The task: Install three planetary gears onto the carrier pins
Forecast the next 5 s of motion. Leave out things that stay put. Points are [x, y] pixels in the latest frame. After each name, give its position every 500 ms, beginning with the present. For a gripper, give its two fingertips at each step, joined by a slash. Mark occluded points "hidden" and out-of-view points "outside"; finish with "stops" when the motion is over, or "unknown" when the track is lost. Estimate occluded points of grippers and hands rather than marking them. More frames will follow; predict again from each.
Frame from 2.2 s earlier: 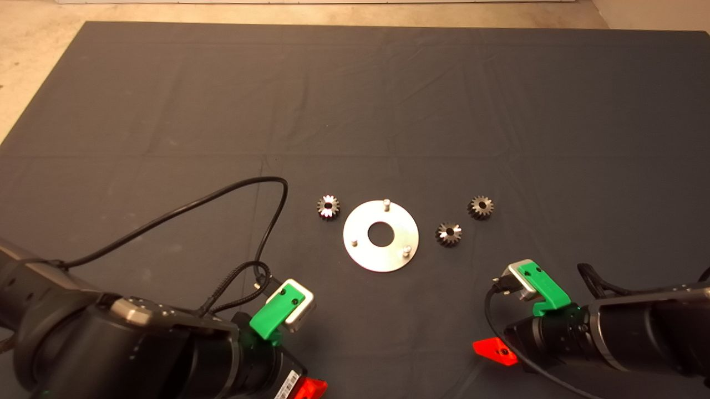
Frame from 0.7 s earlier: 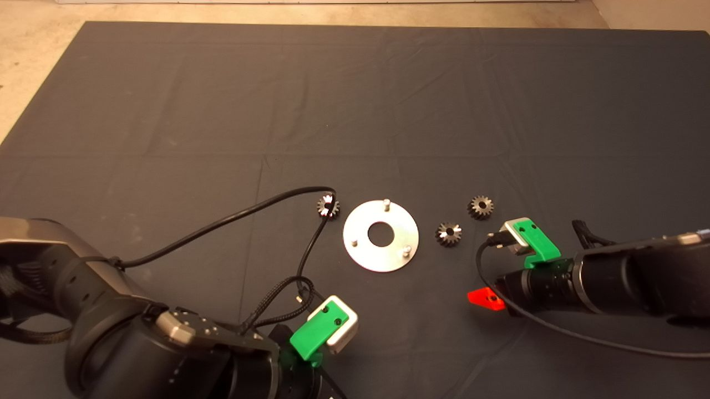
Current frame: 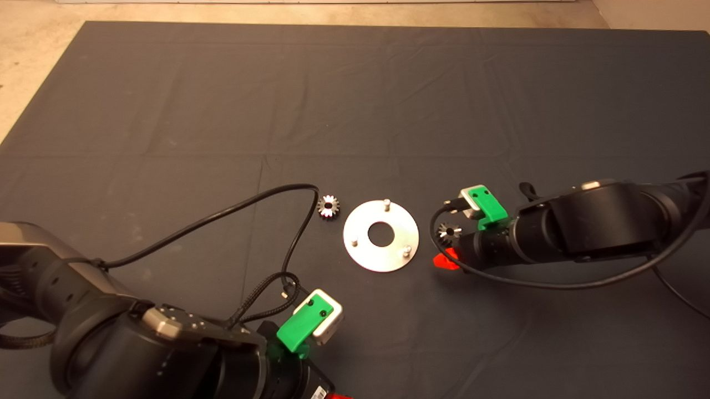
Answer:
small silver toothed gear: [449, 234] hidden hidden hidden hidden hidden hidden hidden hidden hidden [445, 212]
robot's left gripper: [296, 352]/outside [288, 350]/[338, 395] [284, 348]/[334, 392] [281, 347]/[331, 391] [280, 347]/[329, 390] [278, 347]/[328, 389] [277, 346]/[326, 388] [271, 345]/[320, 385] stops
robot's right gripper: [443, 260]/[489, 247] [423, 246]/[467, 233] [424, 242]/[468, 229] [427, 241]/[467, 228] [432, 239]/[468, 228] [436, 237]/[466, 228] [439, 239]/[463, 232] [441, 238]/[460, 233] [442, 238]/[459, 232] [443, 238]/[459, 233] [441, 215]/[457, 208]

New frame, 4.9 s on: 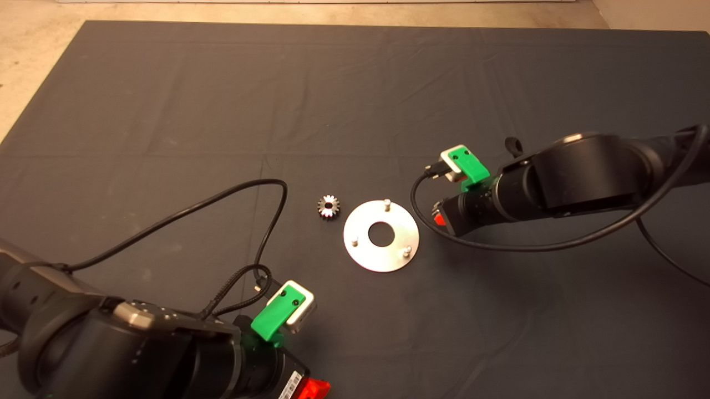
small silver toothed gear: [445, 213] [444, 216] [442, 224] [431, 237] [418, 249] [412, 245] [407, 243] stops
robot's right gripper: [441, 220]/[457, 213] [440, 218]/[457, 210] [439, 231]/[456, 222] [428, 242]/[444, 233] [413, 258]/[428, 249] [406, 249]/[422, 241] [400, 247]/[416, 239] stops

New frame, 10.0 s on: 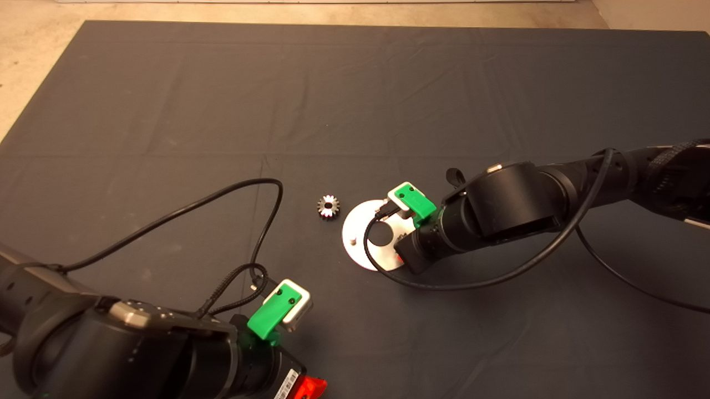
robot's left gripper: [268, 344]/[318, 383] [268, 344]/[318, 383] [268, 344]/[318, 383] [268, 344]/[318, 383] [268, 344]/[318, 383] [269, 344]/[319, 383] [269, 344]/[319, 383] [269, 344]/[319, 383] [269, 344]/[319, 383] [269, 339]/[319, 378] [270, 317]/[315, 363]
robot's right gripper: [401, 253]/[416, 243] [402, 254]/[415, 244] [402, 254]/[415, 243] [402, 256]/[415, 245] [402, 258]/[414, 246] [402, 258]/[414, 246] [401, 258]/[415, 245] [400, 260]/[418, 243] [408, 254]/[430, 235] [454, 257]/[485, 236] [485, 288]/[518, 266]

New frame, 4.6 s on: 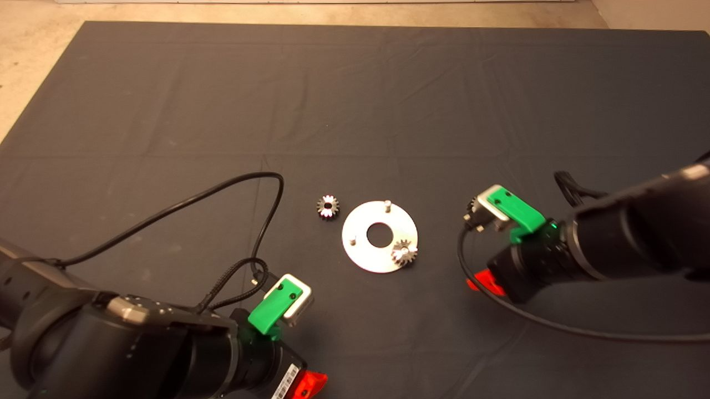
robot's left gripper: [269, 338]/[318, 377] [269, 311]/[313, 357] [268, 273]/[308, 317] [288, 248]/[324, 289] [303, 232]/[336, 272] [300, 222]/[331, 261] [300, 219]/[330, 258] [301, 214]/[331, 252] [304, 207]/[333, 243] [315, 200]/[345, 234] [322, 195]/[350, 229]
robot's right gripper: [468, 273]/[500, 251] [487, 290]/[520, 269] [489, 294]/[524, 275] [484, 300]/[518, 279] [469, 310]/[502, 286] [464, 329]/[499, 302] [484, 324]/[521, 303] [519, 315]/[561, 297] [523, 320]/[568, 300] [524, 326]/[569, 306] [527, 328]/[573, 308]

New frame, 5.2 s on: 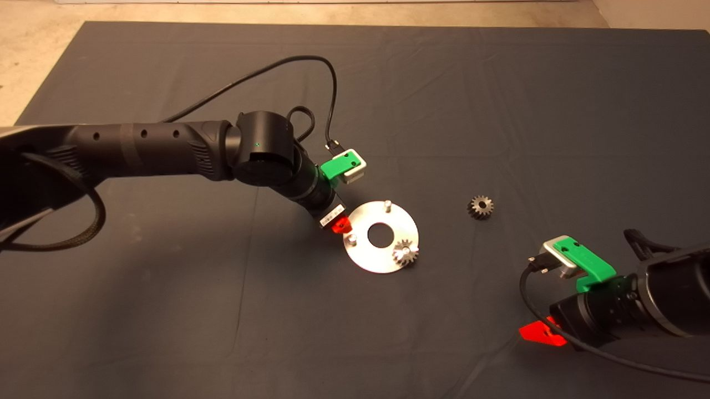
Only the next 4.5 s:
robot's left gripper: [320, 192]/[348, 226] [317, 188]/[344, 222] [317, 190]/[342, 220] [319, 191]/[343, 218] [319, 191]/[339, 216] [317, 194]/[336, 217] stops

